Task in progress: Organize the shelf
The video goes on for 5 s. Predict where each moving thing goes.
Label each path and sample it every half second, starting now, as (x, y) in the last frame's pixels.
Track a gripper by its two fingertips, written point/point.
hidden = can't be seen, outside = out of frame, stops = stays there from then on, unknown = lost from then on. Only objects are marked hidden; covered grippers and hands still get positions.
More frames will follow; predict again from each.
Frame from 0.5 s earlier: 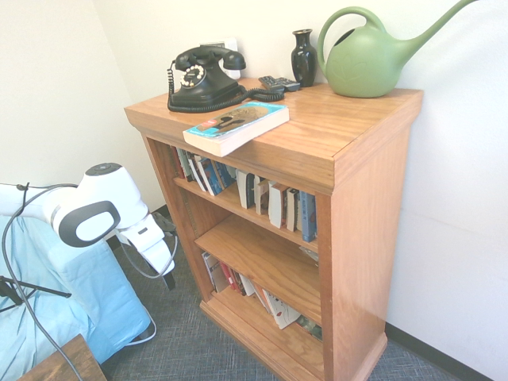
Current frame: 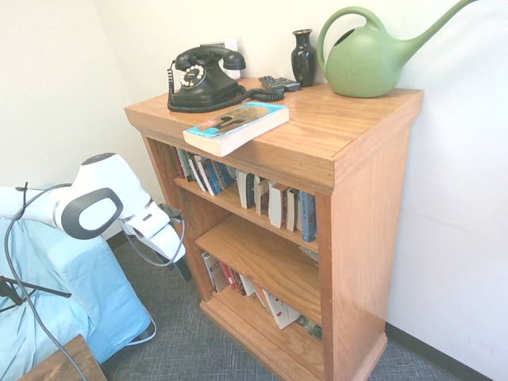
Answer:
turquoise and gold paperback book: (237, 127) (237, 127) (237, 127) (237, 127) (237, 127) (238, 128) (238, 128) (238, 128) (234, 129) (224, 132) (188, 154)
gripper: (186, 278)/(171, 267) (207, 236)/(194, 241) (197, 179)/(198, 201) (184, 144)/(193, 173) (188, 128)/(199, 161) (208, 116)/(216, 148) (224, 114)/(231, 146) (226, 119)/(231, 144) (227, 128)/(230, 139) (217, 135)/(219, 141) (176, 158)/(178, 162)

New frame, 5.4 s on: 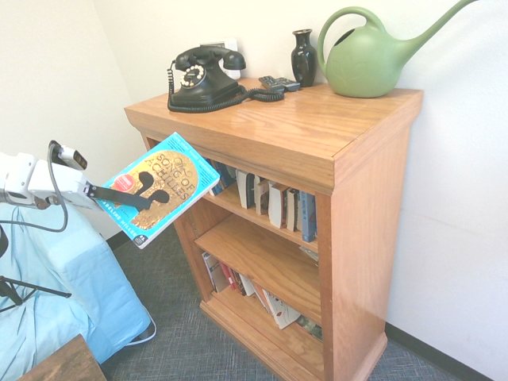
turquoise and gold paperback book: (157, 190) (159, 210) (171, 212) (184, 204) (194, 198) (204, 191) (212, 185) (214, 185) (215, 183) (217, 181) (218, 179)
gripper: (148, 202)/(149, 204) (146, 227)/(144, 228) (164, 225)/(162, 224) (177, 207)/(173, 205) (188, 201)/(184, 200) (198, 198)/(194, 197) (207, 191)/(204, 190) (207, 191)/(204, 190) (211, 187)/(208, 186) stops

